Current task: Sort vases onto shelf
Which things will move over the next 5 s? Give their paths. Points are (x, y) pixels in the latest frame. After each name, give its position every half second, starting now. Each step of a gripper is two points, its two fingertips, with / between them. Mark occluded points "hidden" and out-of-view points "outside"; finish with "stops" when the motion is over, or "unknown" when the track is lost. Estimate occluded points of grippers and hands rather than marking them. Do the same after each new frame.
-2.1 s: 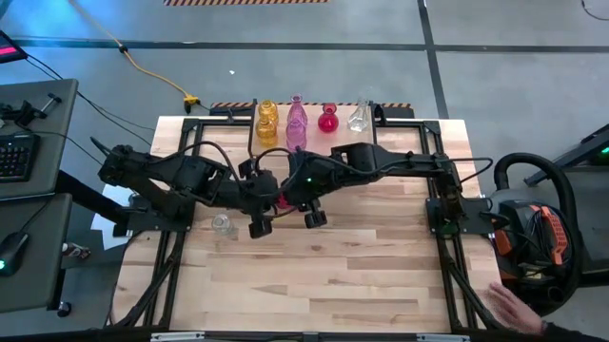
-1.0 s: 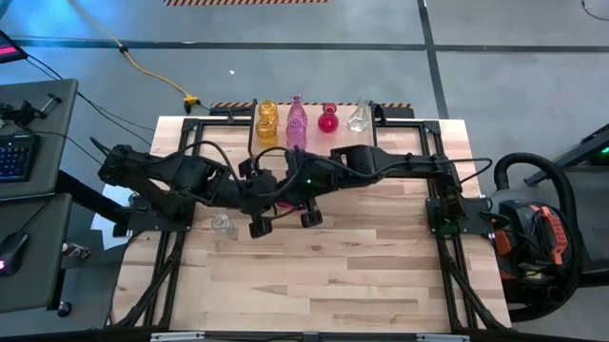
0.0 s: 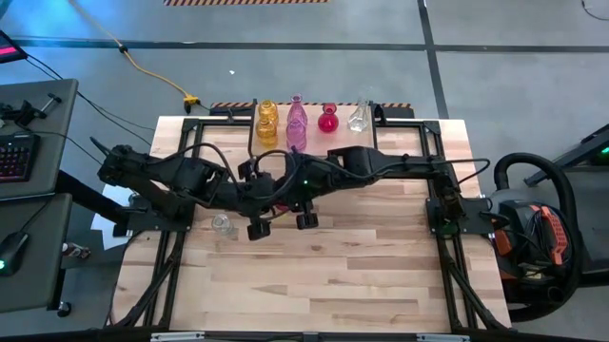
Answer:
red glass bottle vase: (284, 199) (284, 198) (284, 196) (284, 194) (286, 190) (297, 173) (311, 152) (322, 143) (325, 145) (311, 166) (297, 188)
robot's left gripper: (279, 199)/(279, 199) (279, 197)/(279, 198) (278, 195)/(279, 198) (276, 196)/(278, 202) (275, 194)/(277, 204) (267, 181)/(270, 191) (259, 172)/(263, 183) stops
robot's right gripper: (280, 203)/(278, 194) (278, 198)/(278, 194) (278, 198)/(277, 194) (278, 197)/(278, 193) (282, 195)/(282, 192) (290, 188)/(290, 184) (307, 152)/(308, 149) (322, 135)/(323, 132) (325, 136)/(325, 135) (321, 142)/(321, 142) (313, 165)/(313, 164)

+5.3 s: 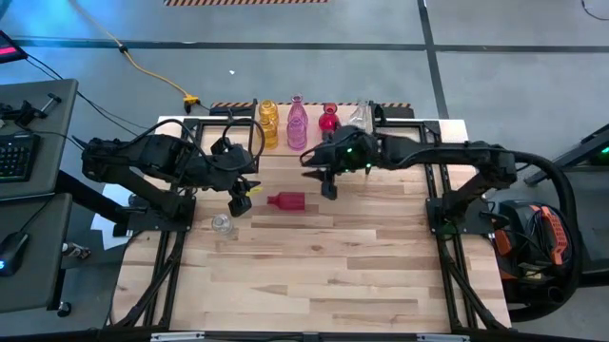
robot's left gripper: (256, 172)/(260, 182) (246, 166)/(250, 176) stops
robot's right gripper: (301, 175)/(301, 168) (294, 186)/(295, 178) (290, 183)/(291, 176) (290, 198)/(291, 191) (284, 202)/(285, 194) (269, 203)/(269, 194) (261, 205)/(261, 197) (270, 212)/(269, 204) (269, 209)/(268, 201) (273, 207)/(273, 199) (281, 204)/(281, 197)

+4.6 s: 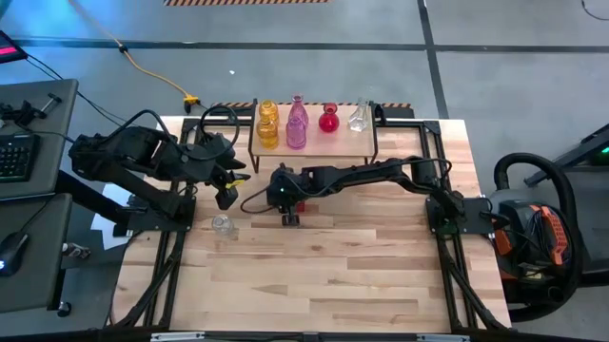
red glass bottle vase: (289, 204) (299, 205) (305, 205) (308, 194) (308, 182) (308, 178) (308, 178) stops
robot's right gripper: (274, 205)/(274, 197) (283, 206)/(283, 198) (288, 207)/(287, 199) (287, 204)/(287, 197) (291, 187)/(292, 179) (294, 178)/(295, 171) (297, 173)/(299, 165) (300, 183)/(301, 175) (310, 194)/(312, 186) (320, 189)/(321, 183) (315, 178)/(315, 178)

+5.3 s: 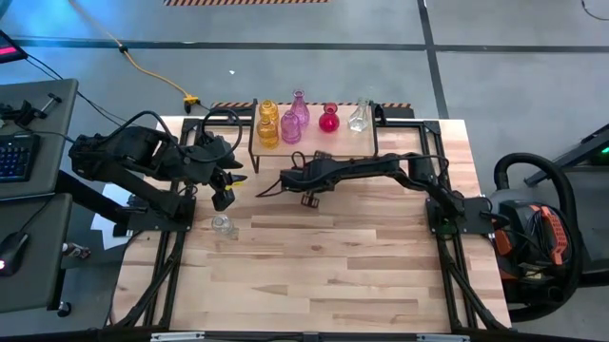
robot's right gripper: (315, 177)/(315, 177) (312, 183)/(312, 183) (296, 199)/(296, 198) (296, 198)/(294, 194) (293, 192)/(287, 181) (297, 187)/(291, 177) (296, 182)/(291, 171) (291, 184)/(287, 173) (292, 186)/(288, 175) (294, 188)/(290, 177) (297, 196)/(293, 185)

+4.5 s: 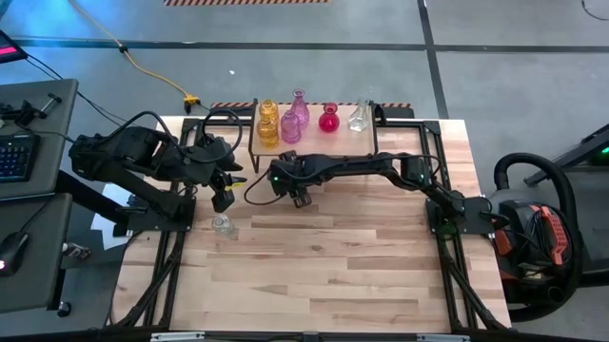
robot's left gripper: (243, 169)/(246, 179) (243, 170)/(246, 180) (243, 170)/(246, 180) (240, 170)/(244, 180) (244, 175)/(248, 185) (254, 185)/(258, 194) (280, 192)/(283, 200) (286, 178)/(291, 185) (286, 175)/(291, 181) (288, 172)/(293, 178) (295, 179)/(299, 185)
robot's right gripper: (294, 188)/(290, 177) (297, 196)/(293, 185) (300, 194)/(296, 183) (312, 207)/(309, 196) (338, 216)/(338, 203) (335, 200)/(341, 188) (337, 176)/(347, 165) (340, 164)/(349, 153) stops

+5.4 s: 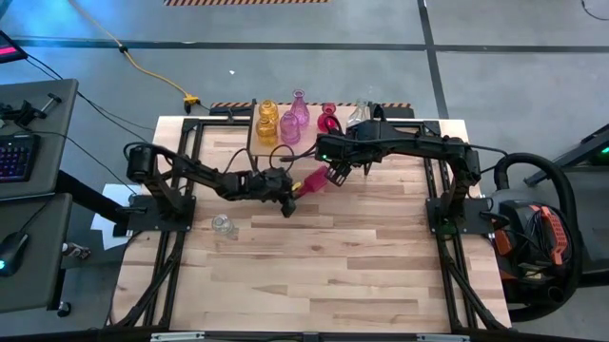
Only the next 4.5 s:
robot's left gripper: (298, 190)/(301, 196) (297, 191)/(301, 198) (298, 177)/(303, 183) (308, 186)/(312, 192) (308, 189)/(312, 195) (300, 179)/(302, 187) (283, 173)/(286, 181) (266, 170)/(266, 179) stops
robot's right gripper: (340, 161)/(349, 149) (340, 161)/(349, 150) (340, 162)/(349, 150) (340, 162)/(349, 150) (337, 172)/(341, 158) (325, 180)/(327, 166) (325, 203)/(316, 193) (323, 208)/(313, 199) (323, 202)/(313, 195) (320, 200)/(313, 193)

